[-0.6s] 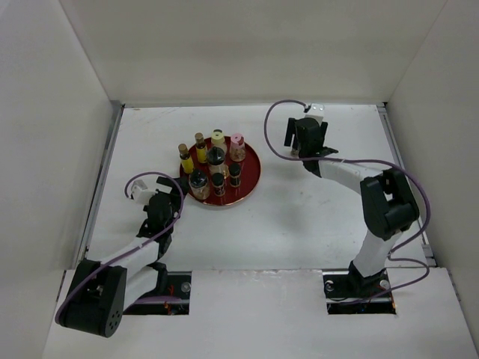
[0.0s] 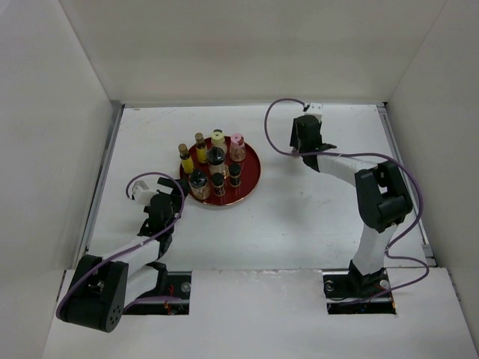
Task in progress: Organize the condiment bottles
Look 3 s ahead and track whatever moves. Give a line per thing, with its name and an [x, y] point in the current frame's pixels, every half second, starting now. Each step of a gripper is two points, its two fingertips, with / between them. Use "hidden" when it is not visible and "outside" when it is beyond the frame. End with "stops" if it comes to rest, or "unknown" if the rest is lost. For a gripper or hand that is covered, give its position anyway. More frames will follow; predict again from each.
small black-capped spice jar: [296, 146] [263, 148] [250, 155] [249, 159] stops
robot's left gripper: [174, 197]/[185, 179] [174, 195]/[184, 177] [173, 194]/[183, 177] [173, 196]/[184, 178] [171, 197]/[182, 179] [159, 182]/[174, 164] [152, 189]/[168, 169]
robot's right gripper: [297, 136]/[307, 137] [262, 135]/[274, 134] [245, 151]/[256, 148] [241, 153]/[259, 150] [248, 143]/[273, 140] [284, 162]/[309, 165] [287, 161]/[311, 166]

